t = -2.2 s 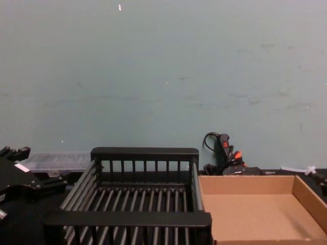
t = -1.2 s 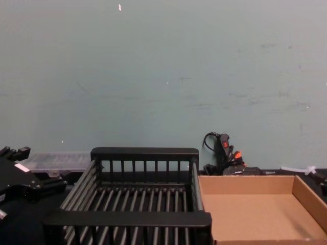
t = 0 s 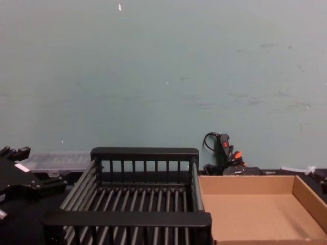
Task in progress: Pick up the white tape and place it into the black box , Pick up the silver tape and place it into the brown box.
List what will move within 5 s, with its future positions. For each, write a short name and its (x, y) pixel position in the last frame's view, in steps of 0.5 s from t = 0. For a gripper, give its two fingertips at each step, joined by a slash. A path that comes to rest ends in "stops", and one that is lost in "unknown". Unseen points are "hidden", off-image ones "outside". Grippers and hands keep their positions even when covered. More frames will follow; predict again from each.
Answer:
robot's right gripper: (317, 169)/outside (317, 169)/outside (314, 184)/outside (311, 222)/outside outside outside outside outside outside outside outside

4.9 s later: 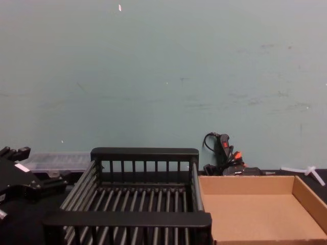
silver tape roll: hidden hidden hidden hidden (303, 226) (296, 189) (279, 177) (265, 191) (263, 206) (263, 214) (265, 215)
robot's right gripper: outside outside outside outside (310, 206)/(317, 203) (302, 168)/(308, 166) (284, 159)/(290, 156) (269, 177)/(275, 175) (268, 189)/(273, 187) (264, 189)/(276, 185) (256, 192)/(283, 181)

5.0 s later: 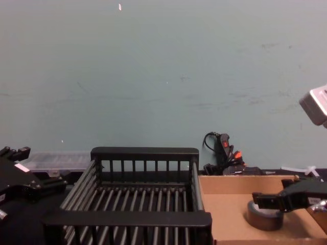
robot's right gripper: (256, 192)/(283, 181) (254, 192)/(285, 179) (256, 170)/(290, 158) (250, 193)/(285, 178) (236, 244)/(273, 224) outside outside outside outside outside outside

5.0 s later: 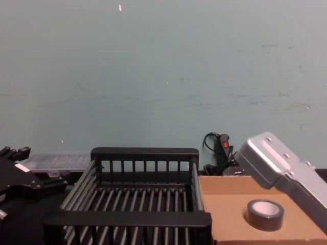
white tape roll: hidden hidden hidden hidden hidden hidden hidden hidden hidden (179, 244) (180, 218)
robot's right gripper: outside outside outside outside outside outside outside outside outside (202, 229)/(207, 225) (209, 183)/(214, 180)

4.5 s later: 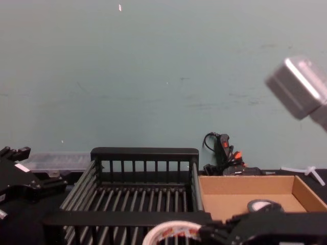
white tape roll: (179, 244) (180, 218) (182, 191) (178, 171) (167, 165) (157, 167) (147, 170) (144, 171) (152, 187) (158, 197) (158, 197)
robot's right gripper: (202, 229)/(207, 225) (209, 183)/(214, 180) (205, 159)/(209, 157) (195, 148)/(199, 146) (182, 143)/(186, 140) (172, 145)/(176, 142) (162, 147)/(165, 144) (159, 149)/(163, 146) (154, 151)/(166, 143) (146, 157)/(172, 138) (144, 158)/(176, 134)

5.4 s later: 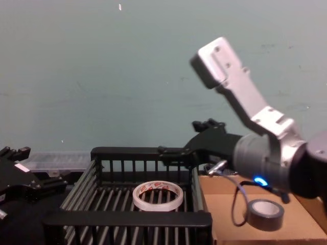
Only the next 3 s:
robot's right gripper: (162, 145)/(195, 123) (210, 133)/(245, 114) (249, 149)/(286, 132) (257, 169)/(294, 152) stops

